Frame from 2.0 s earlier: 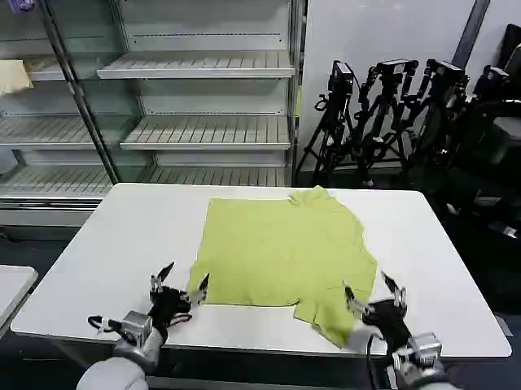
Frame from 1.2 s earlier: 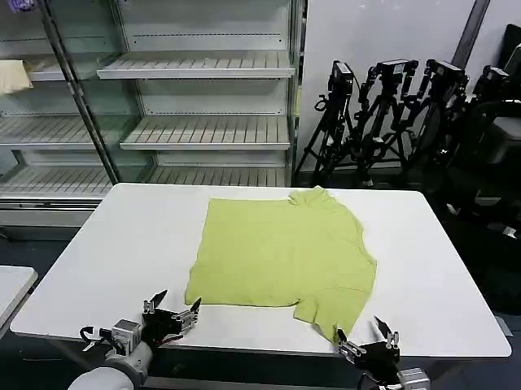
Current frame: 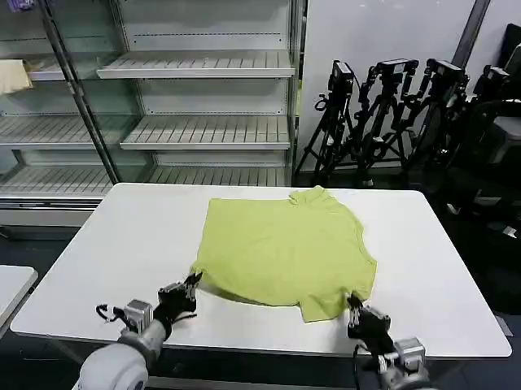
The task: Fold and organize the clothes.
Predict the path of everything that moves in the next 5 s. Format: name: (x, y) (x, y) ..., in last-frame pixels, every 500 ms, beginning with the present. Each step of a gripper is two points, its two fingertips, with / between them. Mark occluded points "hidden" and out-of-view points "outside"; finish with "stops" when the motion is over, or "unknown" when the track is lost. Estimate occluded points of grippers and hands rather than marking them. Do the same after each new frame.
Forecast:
lime green T-shirt: (286, 251) (286, 238) (284, 232) (284, 231) (284, 232) (285, 235) (282, 249) (276, 274) stops
robot's left gripper: (199, 276)/(199, 276) (208, 238)/(208, 239) (197, 229)/(221, 231) (191, 230)/(215, 232) (208, 246)/(209, 246) (209, 256)/(209, 257) (202, 270)/(202, 270) (172, 290)/(201, 300) (159, 272)/(190, 282) (179, 226)/(206, 234) (191, 219)/(214, 226)
robot's right gripper: (346, 283)/(346, 283) (345, 240)/(345, 240) (329, 229)/(355, 223) (339, 234)/(365, 228) (361, 256)/(361, 256) (356, 264)/(356, 264) (356, 279)/(356, 279) (350, 304)/(379, 295) (351, 259)/(382, 252) (327, 215)/(353, 211) (307, 212)/(331, 209)

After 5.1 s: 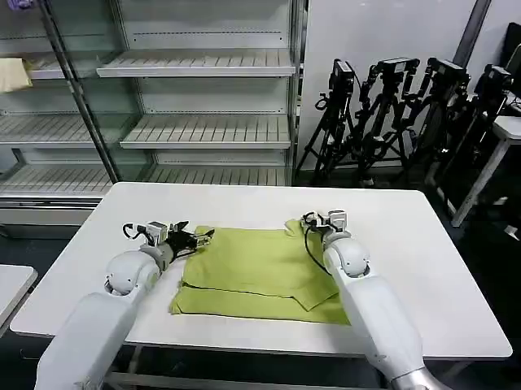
lime green T-shirt: (274, 275) (274, 275) (272, 274) (269, 274) (269, 276) (268, 280) (267, 286) stops
robot's left gripper: (191, 220)/(214, 226) (201, 222)/(201, 222) (203, 227)/(204, 227) (204, 227)/(204, 227) (200, 229)/(200, 229) (196, 243)/(196, 243) (195, 252)/(196, 252) (187, 254)/(203, 259) (178, 256)/(204, 265) (173, 266)/(201, 267) (189, 279)/(189, 279)
robot's right gripper: (307, 213)/(330, 210) (316, 214)/(316, 214) (315, 219)/(315, 219) (315, 218)/(315, 218) (322, 216)/(322, 216) (329, 231)/(329, 231) (334, 242)/(334, 242) (337, 246)/(338, 246) (327, 255)/(356, 247) (342, 257)/(373, 248) (352, 256)/(384, 248)

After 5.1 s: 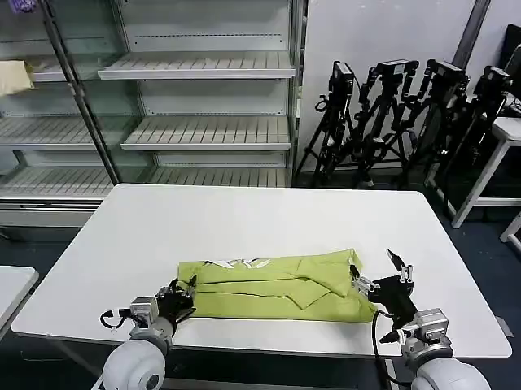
lime green T-shirt: (269, 288) (258, 288) (211, 286) (206, 285) (223, 286) (228, 285) (229, 286) (228, 286) (227, 285) (226, 284) (183, 270)
robot's left gripper: (188, 279)/(188, 279) (188, 277)/(189, 277) (121, 252)/(121, 252) (152, 241)/(153, 241) (222, 258)/(223, 258) (229, 247)/(257, 264) (236, 230)/(266, 242) (194, 239)/(223, 247) (191, 268)/(191, 268) (192, 276)/(192, 276) (167, 270)/(167, 270)
robot's right gripper: (352, 257)/(384, 248) (353, 256)/(386, 248) (359, 255)/(392, 247) (367, 258)/(402, 251) (374, 260)/(410, 252) (373, 260)/(410, 253) (370, 260)/(406, 253) (369, 257)/(405, 250) (371, 259)/(407, 253) (371, 259)/(407, 252) (368, 260)/(403, 253)

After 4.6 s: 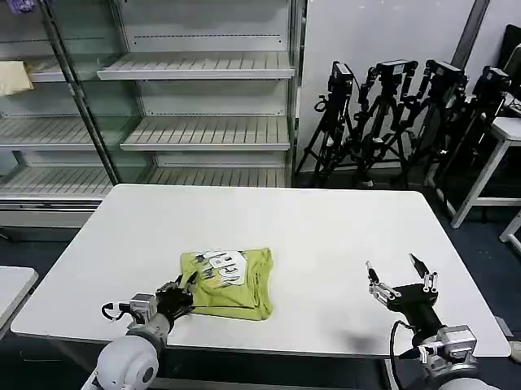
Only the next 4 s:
lime green T-shirt: (225, 284) (172, 267) (118, 250) (147, 253) (197, 262) (247, 271) stops
robot's left gripper: (192, 277)/(192, 277) (151, 267)/(152, 267) (87, 216)/(87, 216) (200, 270)/(201, 271) (246, 248)/(246, 249) (256, 234)/(286, 237) (184, 199)/(214, 206) (152, 197)/(182, 209) (156, 198)/(186, 212)
robot's right gripper: (371, 259)/(407, 253) (367, 259)/(402, 252) (367, 259)/(402, 253) (373, 259)/(409, 253) (383, 245)/(420, 239) (385, 232)/(421, 226) (366, 225)/(400, 219) (361, 224)/(394, 218) (366, 217)/(400, 210)

